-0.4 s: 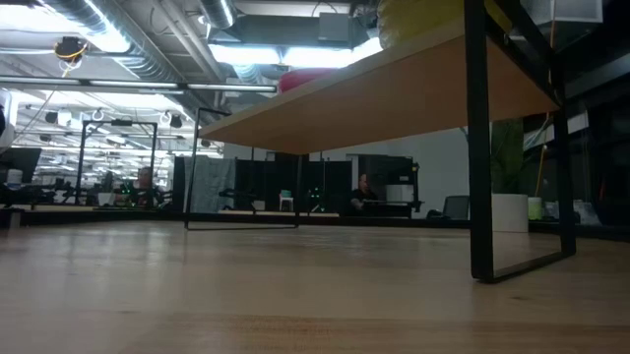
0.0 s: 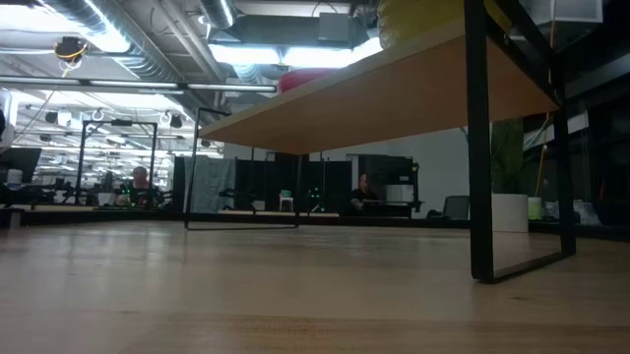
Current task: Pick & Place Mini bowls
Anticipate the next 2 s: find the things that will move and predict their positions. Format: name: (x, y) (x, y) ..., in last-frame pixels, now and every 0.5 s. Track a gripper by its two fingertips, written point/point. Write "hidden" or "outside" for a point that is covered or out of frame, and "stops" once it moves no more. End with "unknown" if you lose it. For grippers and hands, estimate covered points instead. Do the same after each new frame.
left gripper: outside outside outside (184, 1)/(181, 0) (179, 26)/(178, 19)
right gripper: outside outside outside (472, 31)/(478, 24) (472, 57)/(478, 49)

